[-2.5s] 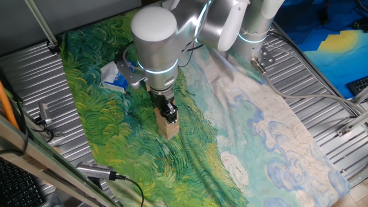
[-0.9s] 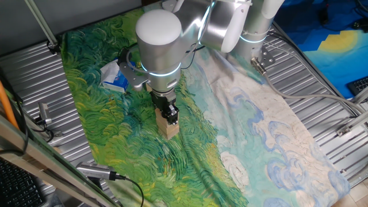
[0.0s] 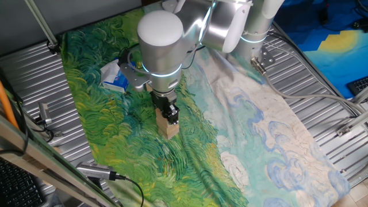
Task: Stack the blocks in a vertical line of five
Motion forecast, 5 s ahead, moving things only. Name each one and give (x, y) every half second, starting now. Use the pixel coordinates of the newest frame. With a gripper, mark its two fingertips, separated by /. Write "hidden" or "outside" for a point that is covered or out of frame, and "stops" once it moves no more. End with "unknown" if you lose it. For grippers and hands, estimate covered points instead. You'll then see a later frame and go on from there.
gripper: (170, 121)/(160, 110) (172, 123)/(159, 108) (174, 120)/(159, 104) (172, 115)/(156, 98) (162, 106)/(147, 92) (152, 98)/(137, 87) (154, 96)/(139, 86) (163, 99)/(149, 90) (169, 101)/(155, 91) (171, 104)/(158, 94) (173, 107)/(159, 97)

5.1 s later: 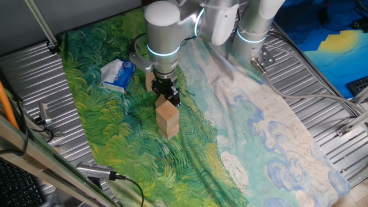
wooden block: (165, 103) (165, 103) (164, 102) (160, 100) (155, 97) (152, 93) stops
gripper: (173, 107)/(159, 97) (172, 106)/(160, 98) (171, 106)/(160, 98) (167, 103)/(156, 96) (162, 98)/(150, 91) (157, 91)/(145, 84) (161, 92)/(148, 84) stops

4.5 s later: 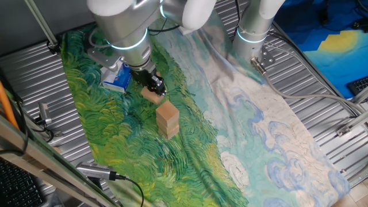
wooden block: (152, 93) (153, 93) (153, 92) (153, 88) (155, 87) (159, 92) (165, 98) (166, 103) stops
gripper: (159, 94)/(146, 86) (160, 93)/(147, 85) (160, 93)/(147, 86) (161, 86)/(147, 79) (163, 85)/(149, 77) (168, 91)/(156, 82) (172, 99)/(160, 89) (172, 104)/(160, 94) stops

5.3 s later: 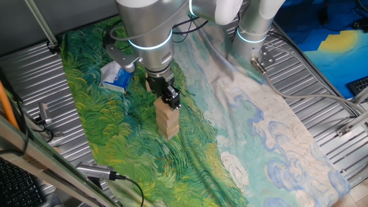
gripper: (173, 107)/(161, 97) (173, 107)/(161, 97) (173, 108)/(161, 97) (173, 108)/(161, 98) (174, 107)/(162, 97) (174, 107)/(162, 97) (174, 107)/(162, 97) (174, 108)/(162, 98) (176, 108)/(160, 95) (177, 103)/(160, 90) (165, 91)/(147, 79)

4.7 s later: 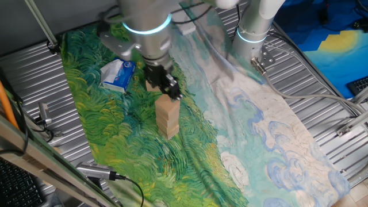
gripper: (171, 97)/(153, 84) (159, 86)/(141, 76) (157, 89)/(138, 80) (155, 92)/(135, 86) (155, 91)/(135, 87) (156, 89)/(135, 88) (156, 88)/(135, 88) (155, 84)/(134, 84) (161, 82)/(141, 81) (166, 82)/(146, 81) (169, 80)/(150, 80)

